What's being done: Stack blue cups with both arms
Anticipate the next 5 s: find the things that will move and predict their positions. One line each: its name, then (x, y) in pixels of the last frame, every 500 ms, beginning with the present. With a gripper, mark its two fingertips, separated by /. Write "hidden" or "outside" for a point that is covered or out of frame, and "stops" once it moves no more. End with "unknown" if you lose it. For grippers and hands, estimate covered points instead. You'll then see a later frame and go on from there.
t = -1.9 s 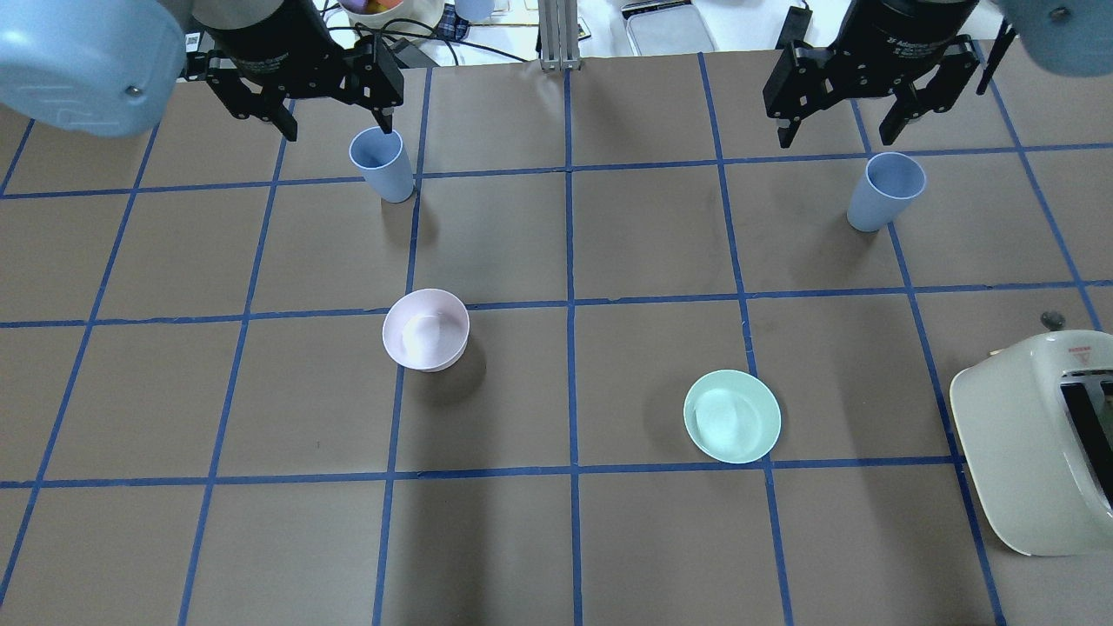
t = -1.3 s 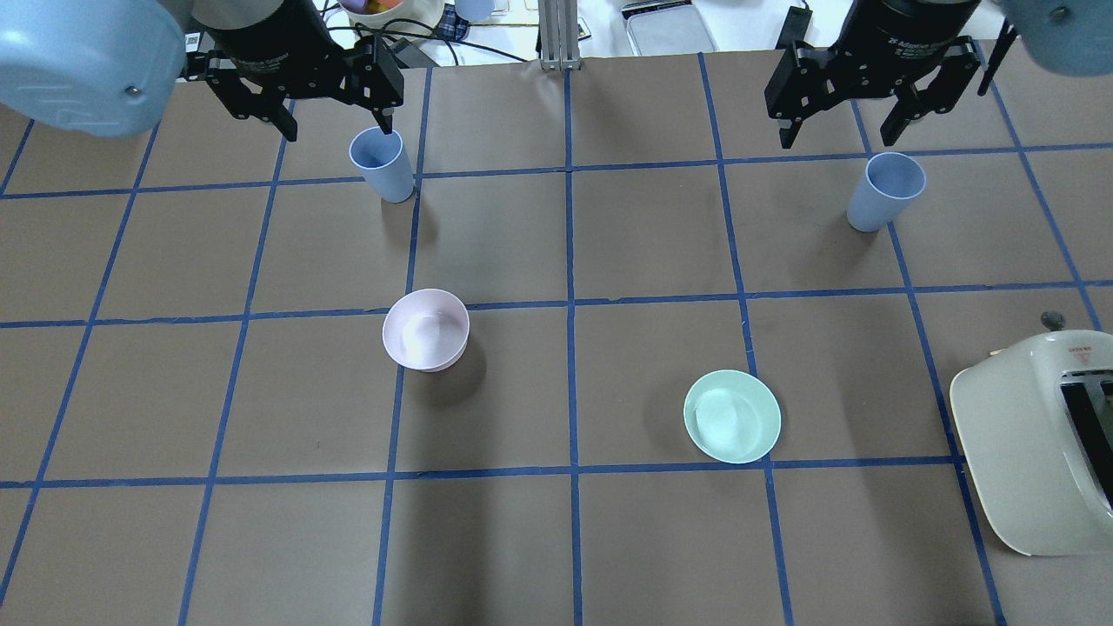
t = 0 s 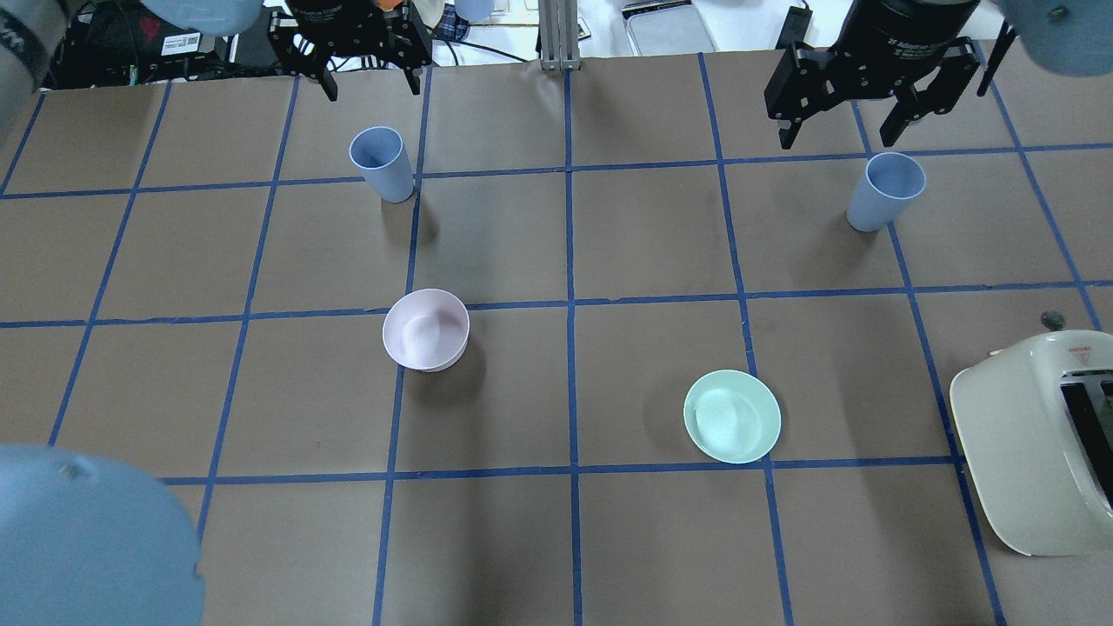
blue cup: (383, 163) (383, 163) (381, 164) (379, 165) (425, 156) (518, 196) (562, 245) stops
robot's left gripper: (337, 95)/(412, 89) (361, 122)/(424, 122) (375, 144)/(424, 145) (393, 156)/(406, 156) (438, 142)/(441, 142) (551, 185)/(554, 185) (587, 236)/(591, 235) (568, 223)/(600, 218) (465, 185)/(544, 175) (356, 177)/(446, 168) (295, 187)/(383, 182)
robot's right gripper: (787, 142)/(880, 140) (786, 141)/(879, 140) (786, 141)/(878, 139) (787, 141)/(879, 140) (788, 140)/(880, 139) (790, 140)/(883, 138) (792, 140)/(884, 138) (792, 139)/(884, 138) (842, 119)/(929, 124) (896, 125)/(977, 132) (900, 140)/(977, 147)

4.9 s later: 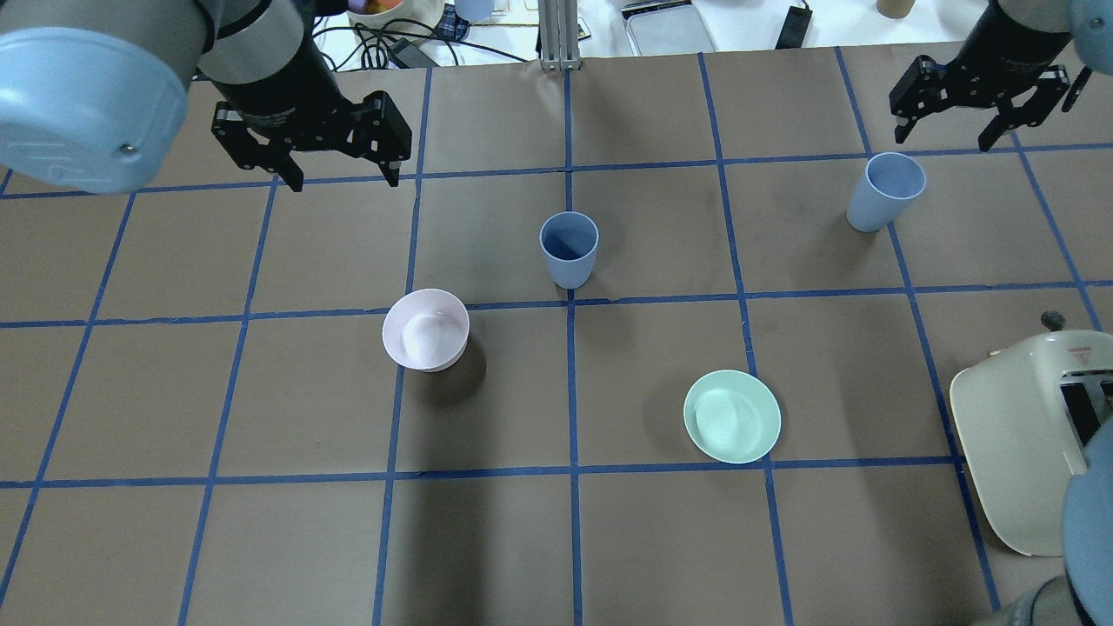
blue cup: (885, 191) (885, 191) (885, 191) (885, 191) (885, 191) (885, 191) (885, 184) (885, 168) (867, 151) (757, 150) (677, 162)
robot's left gripper: (307, 184)/(394, 179) (284, 193)/(373, 187) (279, 191)/(368, 185) stops
robot's right gripper: (902, 136)/(980, 144) (891, 150)/(964, 157) (905, 159)/(975, 165) (912, 165)/(980, 170) (908, 174)/(974, 180) (901, 185)/(962, 191) (906, 191)/(933, 195) (925, 175)/(928, 175) (903, 147)/(906, 147) (783, 146)/(787, 146) (697, 158)/(701, 158)

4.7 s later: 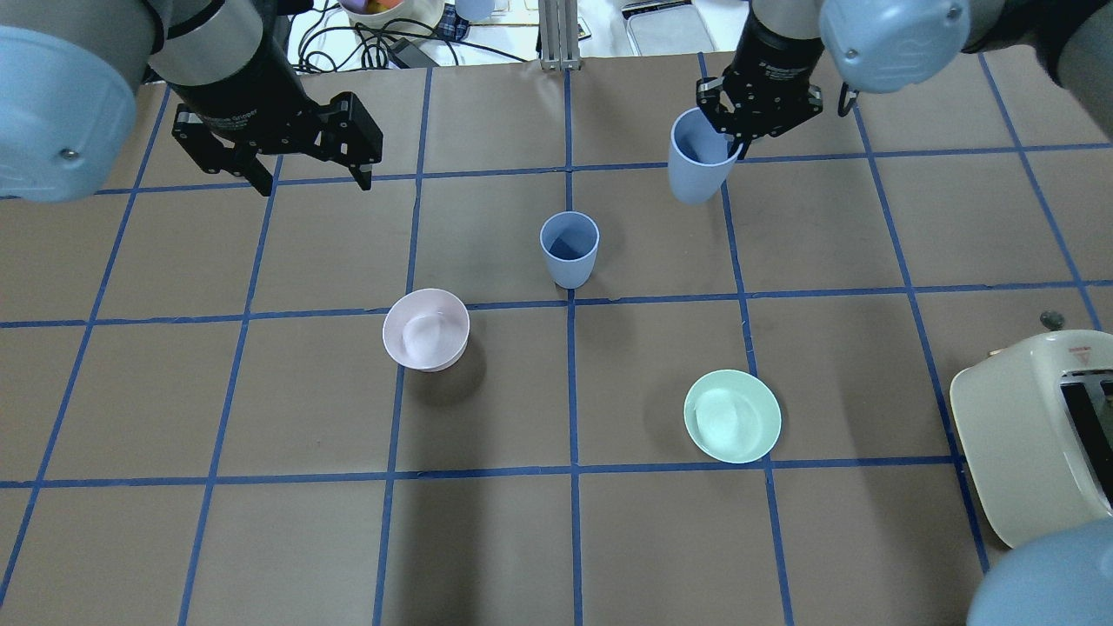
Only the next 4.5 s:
blue cup: (701, 155) (656, 169) (612, 183) (586, 194) (573, 198) (568, 205) (567, 214) (567, 222) stops
robot's right gripper: (730, 154)/(734, 154) (682, 164)/(686, 165) (642, 184)/(646, 184) (621, 195)/(624, 195) (603, 196)/(607, 196) (599, 206)/(603, 206) (597, 213)/(602, 214) (581, 196)/(628, 201) (671, 133)/(749, 132) (775, 159)/(867, 152)

